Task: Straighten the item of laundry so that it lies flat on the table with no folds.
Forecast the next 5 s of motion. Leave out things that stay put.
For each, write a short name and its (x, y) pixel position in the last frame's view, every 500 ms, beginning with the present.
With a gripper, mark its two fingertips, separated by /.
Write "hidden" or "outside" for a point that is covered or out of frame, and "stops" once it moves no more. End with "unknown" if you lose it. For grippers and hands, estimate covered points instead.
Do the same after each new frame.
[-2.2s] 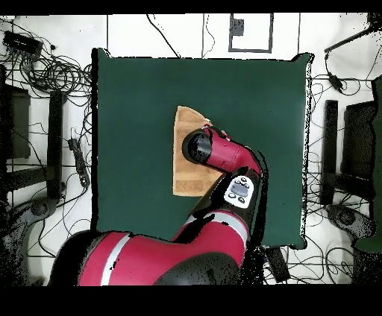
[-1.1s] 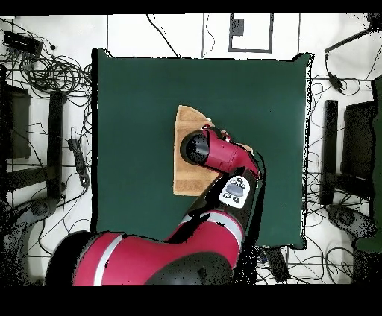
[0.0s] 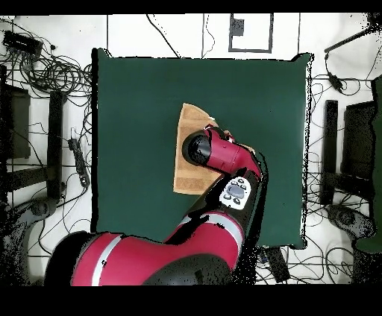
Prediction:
orange towel: (210, 157) (210, 157) (210, 157) (211, 157) (212, 156) (216, 154) (219, 153) (221, 153) (222, 153) (225, 152) (227, 152)
gripper: (226, 133)/(226, 133) (226, 134)/(226, 134) (226, 134)/(226, 134) (228, 134)/(228, 134) (229, 134)/(229, 134) (235, 130)/(235, 130) (238, 130)/(238, 130) (241, 131)/(241, 131) (242, 131)/(242, 131) (247, 132)/(247, 132) (248, 132)/(248, 132)

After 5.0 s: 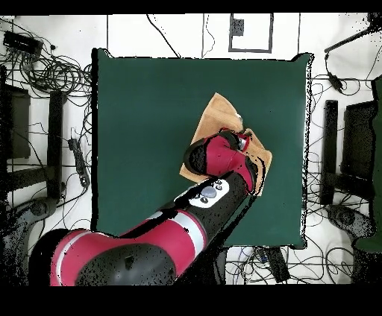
orange towel: (227, 152) (229, 152) (230, 151) (235, 150) (238, 150) (239, 149) (240, 147) (240, 144) (241, 143) (242, 141) (243, 139)
gripper: (248, 132)/(248, 132) (250, 132)/(250, 132) (252, 132)/(252, 132) (257, 131)/(257, 131) (260, 132)/(260, 132) (260, 131)/(260, 131) (260, 128)/(260, 128) (259, 125)/(259, 125) (259, 124)/(260, 124) (263, 124)/(263, 124) (259, 117)/(270, 121)

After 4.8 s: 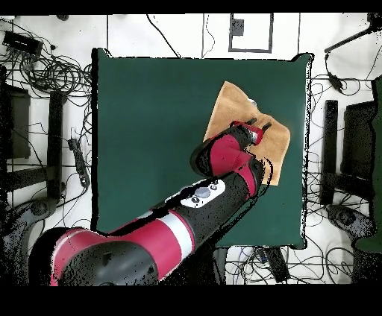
gripper: (261, 121)/(267, 123) (259, 116)/(270, 120) (258, 112)/(269, 117) (261, 116)/(272, 121) (257, 124)/(267, 129) (251, 124)/(261, 130) (250, 119)/(261, 125) (248, 118)/(258, 124) (245, 123)/(255, 129) (243, 121)/(253, 128) (235, 123)/(245, 129)

